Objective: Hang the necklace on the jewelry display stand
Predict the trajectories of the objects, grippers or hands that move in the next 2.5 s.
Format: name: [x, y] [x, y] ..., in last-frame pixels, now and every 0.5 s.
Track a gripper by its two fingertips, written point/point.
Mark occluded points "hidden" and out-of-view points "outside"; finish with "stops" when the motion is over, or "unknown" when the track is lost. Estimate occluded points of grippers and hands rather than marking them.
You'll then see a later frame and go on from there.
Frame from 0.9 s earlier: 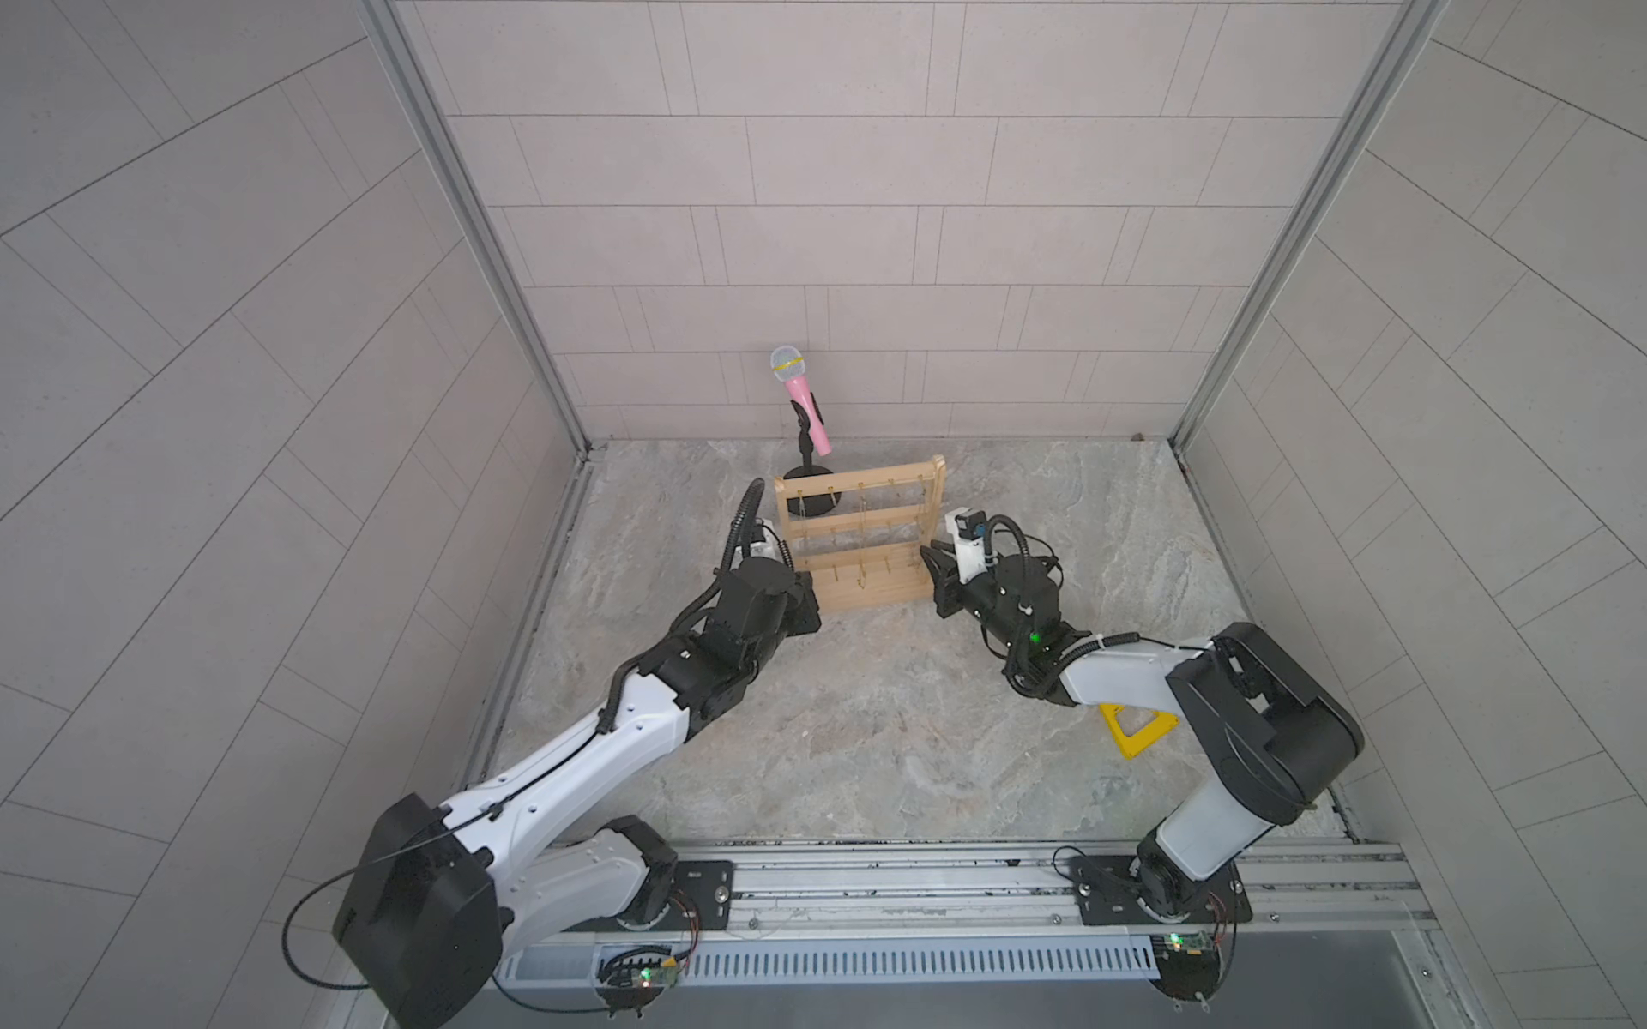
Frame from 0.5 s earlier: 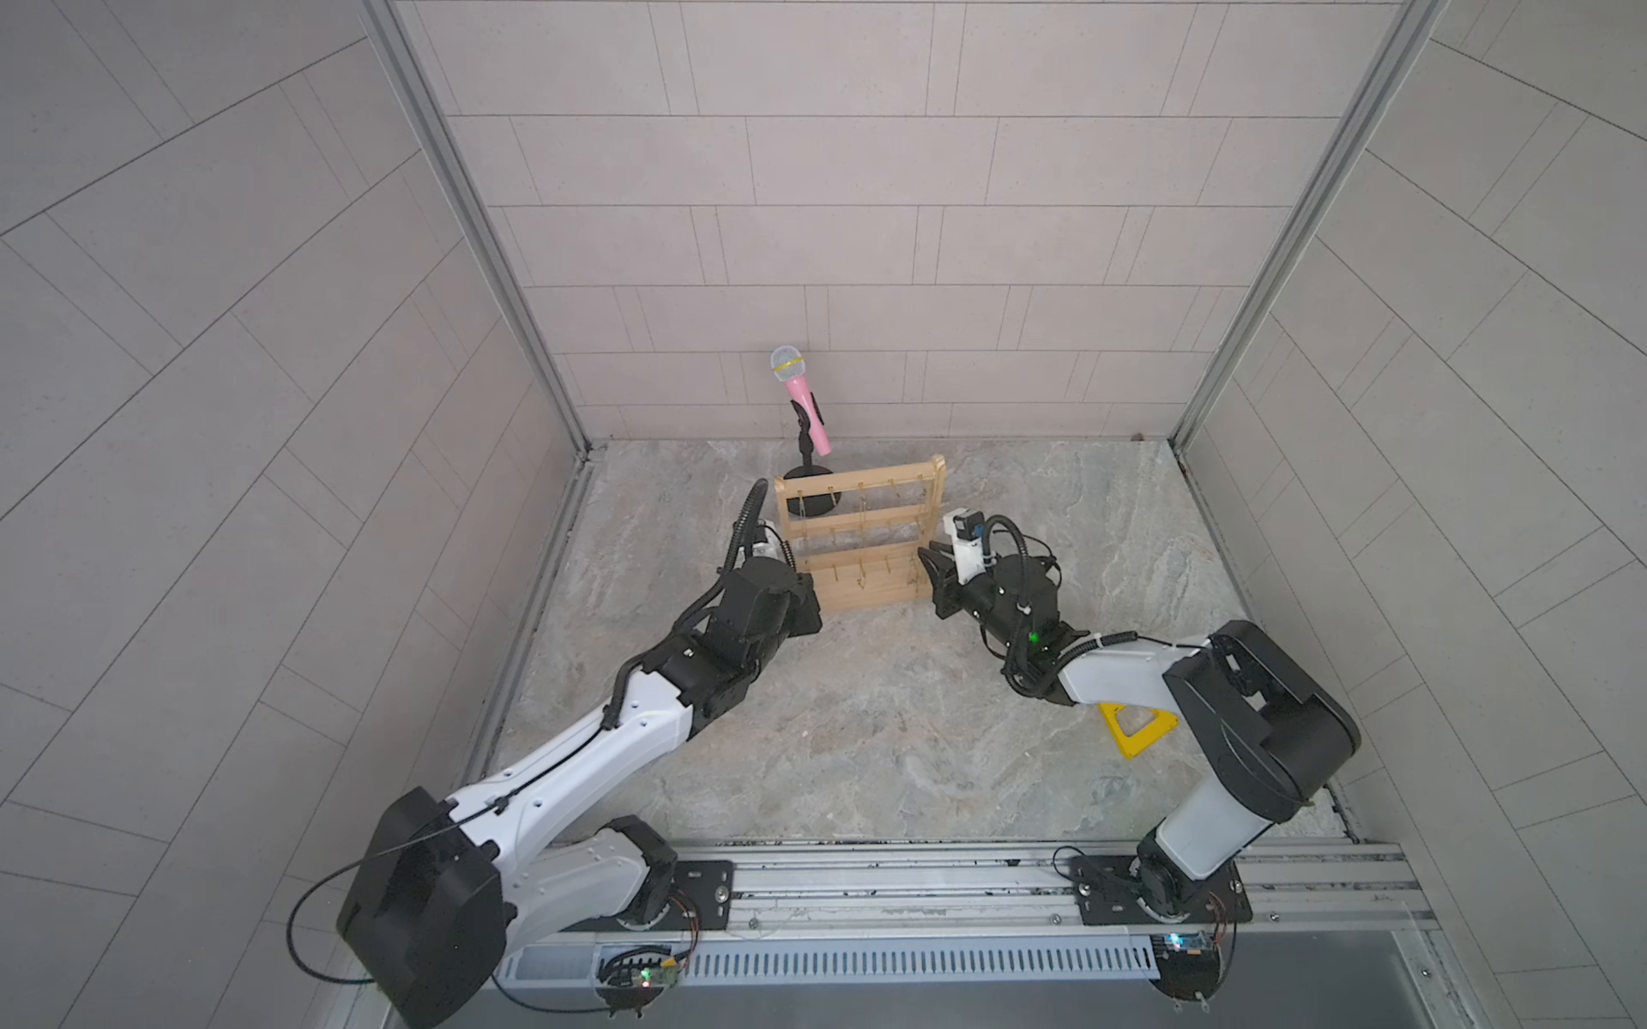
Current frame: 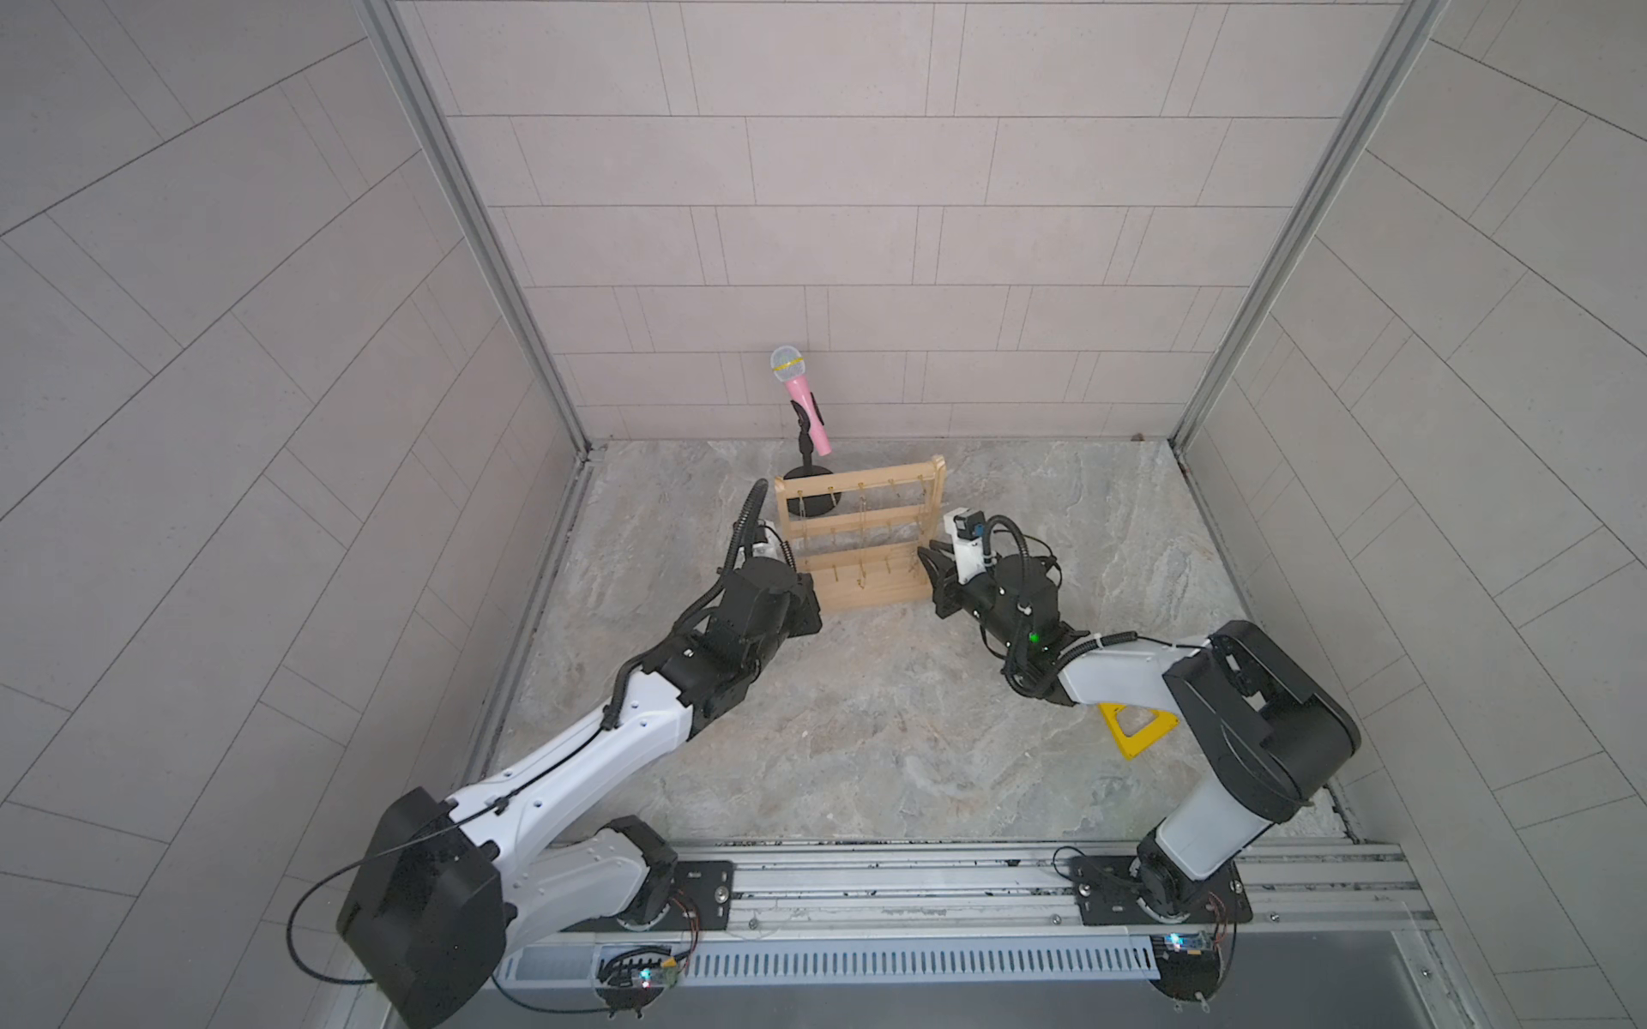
left gripper: [800, 581]/[816, 594] [794, 586]/[812, 599] [747, 557]/[768, 579] [697, 554]/[724, 574] [672, 580]/[703, 584] [669, 579]/[700, 576]
right gripper: [919, 553]/[934, 543] [925, 557]/[943, 547] [982, 576]/[991, 554] [1046, 597]/[1050, 569] [1075, 604]/[1085, 582] [1071, 594]/[1083, 579]

